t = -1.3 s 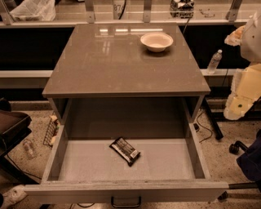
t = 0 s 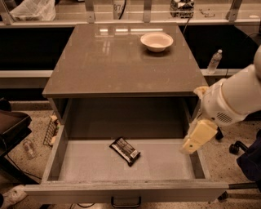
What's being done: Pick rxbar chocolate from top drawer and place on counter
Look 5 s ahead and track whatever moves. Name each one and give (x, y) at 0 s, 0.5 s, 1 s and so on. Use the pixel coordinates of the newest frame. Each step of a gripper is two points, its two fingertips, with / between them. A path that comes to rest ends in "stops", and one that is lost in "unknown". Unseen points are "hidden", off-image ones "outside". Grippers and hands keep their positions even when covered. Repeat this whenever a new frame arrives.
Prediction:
robot gripper with yellow fingers: (184, 151)/(196, 91) (167, 158)/(184, 105) (148, 161)/(171, 112) (149, 160)/(172, 112) (141, 162)/(164, 119) (129, 166)/(151, 129) (117, 170)/(139, 139) (113, 171)/(136, 140) (111, 169)/(133, 142) (113, 165)/(130, 144) (118, 159)/(128, 147)

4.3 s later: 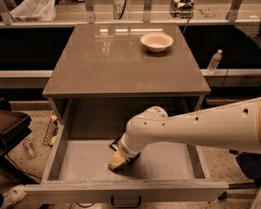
black chocolate rxbar: (125, 151) (126, 151) (126, 151) (119, 150) (118, 139) (122, 123) (125, 106) (126, 92) (122, 82) (111, 67) (95, 50)
robot gripper with yellow fingers: (112, 167)/(131, 143) (116, 161)/(129, 146) (121, 155)/(126, 149) (113, 154)/(118, 147) (114, 142)/(118, 135) (118, 126)/(121, 118) (122, 109)/(124, 101) (124, 95)/(127, 86) (119, 85)/(122, 77) (107, 68)/(111, 63) (91, 52)/(94, 46)

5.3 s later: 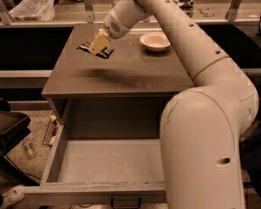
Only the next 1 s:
black chocolate rxbar: (96, 50) (96, 55) (99, 69)
robot gripper with yellow fingers: (91, 52)/(95, 46) (90, 53)/(95, 45) (89, 55)/(98, 41)

